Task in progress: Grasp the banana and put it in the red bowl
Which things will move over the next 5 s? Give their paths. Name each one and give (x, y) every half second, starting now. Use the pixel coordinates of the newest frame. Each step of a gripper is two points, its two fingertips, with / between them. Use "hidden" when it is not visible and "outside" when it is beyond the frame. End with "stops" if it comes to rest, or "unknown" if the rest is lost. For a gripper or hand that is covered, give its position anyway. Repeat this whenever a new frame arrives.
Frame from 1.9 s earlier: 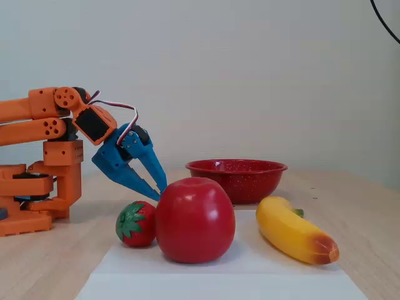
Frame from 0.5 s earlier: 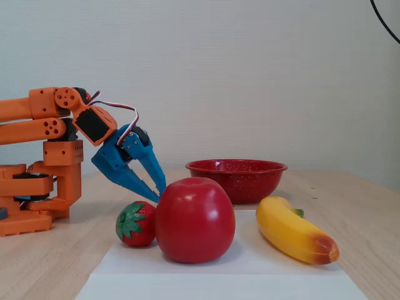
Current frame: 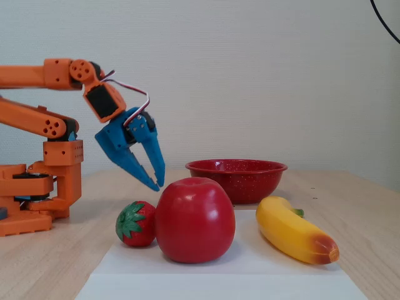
yellow banana: (294, 232) (294, 232) (294, 232) (294, 232) (294, 232) (294, 232) (291, 232) (287, 232) (282, 217) (275, 180) (262, 132)
blue two-finger gripper: (158, 191)/(161, 186) (177, 167)/(181, 164) (201, 151)/(206, 148) (209, 170)/(247, 156) (217, 189)/(288, 164) (225, 209)/(329, 172) (232, 218)/(313, 195) (239, 228)/(297, 217) (242, 221)/(285, 216) (238, 192)/(282, 179) (231, 152)/(269, 132)

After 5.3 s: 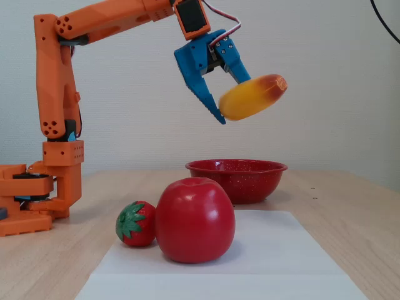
yellow banana: (252, 98) (256, 77) (250, 120) (247, 149) (248, 155) (250, 161) (244, 162) (243, 162) (245, 162) (249, 162) (244, 162)
blue two-finger gripper: (224, 124)/(258, 98) (231, 101)/(254, 78) (224, 140)/(247, 120) (219, 155)/(238, 138) (215, 131)/(227, 121) (211, 108)/(217, 103) (196, 100)/(199, 95) (192, 129)/(194, 124) (191, 162)/(192, 157) (184, 178)/(186, 173) (159, 202)/(164, 197)

